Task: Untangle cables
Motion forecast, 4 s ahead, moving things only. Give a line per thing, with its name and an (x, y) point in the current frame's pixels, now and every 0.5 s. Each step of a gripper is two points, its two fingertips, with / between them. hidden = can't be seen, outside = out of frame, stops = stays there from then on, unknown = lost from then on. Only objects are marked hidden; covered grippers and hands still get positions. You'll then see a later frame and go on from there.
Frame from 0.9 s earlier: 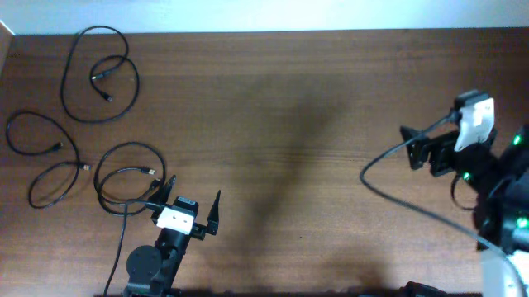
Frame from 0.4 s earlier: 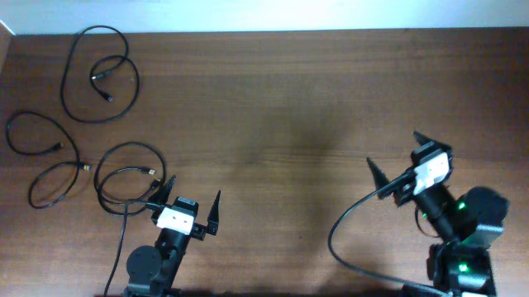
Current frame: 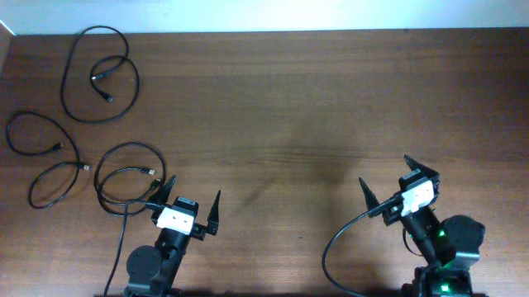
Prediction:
robot's right gripper: (361, 178)/(402, 157) (360, 187)/(401, 169) (361, 191)/(403, 173) (361, 191)/(403, 173) (356, 193)/(397, 174) (375, 182)/(418, 174) stops

